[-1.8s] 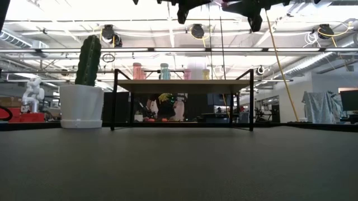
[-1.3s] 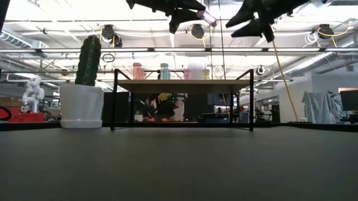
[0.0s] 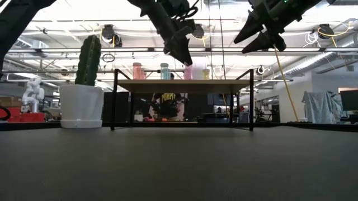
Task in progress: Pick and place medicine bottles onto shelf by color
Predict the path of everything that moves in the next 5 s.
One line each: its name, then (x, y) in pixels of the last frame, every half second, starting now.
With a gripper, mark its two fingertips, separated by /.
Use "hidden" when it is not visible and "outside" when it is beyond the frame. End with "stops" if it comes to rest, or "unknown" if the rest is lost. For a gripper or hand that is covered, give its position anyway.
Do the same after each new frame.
left gripper: (192, 63)/(188, 66) (192, 65)/(187, 68) (188, 51)/(183, 56) (184, 36)/(178, 44) (166, 16)/(160, 25) (140, 0)/(135, 9) outside outside outside outside outside
right gripper: (234, 42)/(242, 52) (234, 42)/(241, 52) (233, 40)/(240, 52) (232, 39)/(239, 51) (230, 30)/(235, 43) (230, 13)/(232, 34) (236, 10)/(234, 37) (238, 13)/(235, 40) (234, 9)/(233, 36) stops

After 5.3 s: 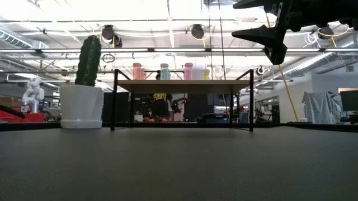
yellow medicine bottle: hidden hidden (174, 4) (176, 6) (180, 8) (182, 7) hidden hidden hidden hidden hidden
right gripper: (233, 7)/(232, 34) (212, 4)/(208, 29) (191, 1)/(184, 24) (183, 0)/(177, 25) (179, 0)/(176, 23) (177, 1)/(175, 18) outside outside outside outside outside

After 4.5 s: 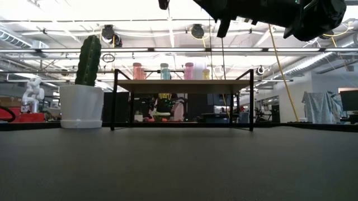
yellow medicine bottle: hidden hidden (227, 2) (227, 2) (227, 3) (224, 1) (217, 37) (211, 66) (209, 69) (208, 72) (209, 73)
left gripper: outside outside outside outside outside (222, 0)/(218, 1) (219, 31)/(214, 34) (215, 56)/(210, 60) (213, 60)/(208, 63) (213, 64)/(207, 67) (214, 64)/(206, 68)
right gripper: outside outside (223, 0)/(220, 6) (223, 0)/(220, 6) (223, 0)/(220, 6) (221, 9)/(221, 18) (220, 29)/(224, 44) (222, 44)/(228, 60) (223, 47)/(229, 63) (223, 47)/(229, 63) (225, 38)/(230, 51)

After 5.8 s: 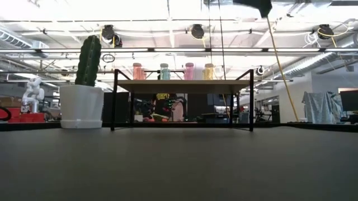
left gripper: outside outside (116, 21)/(116, 25) (99, 33)/(99, 36) (94, 41)/(94, 44) (92, 55)/(91, 58) (92, 66)/(91, 69) stops
right gripper: (235, 0)/(233, 2) outside outside (287, 15)/(288, 19) (281, 26)/(281, 28) (282, 39)/(282, 42) (282, 43)/(282, 46) stops

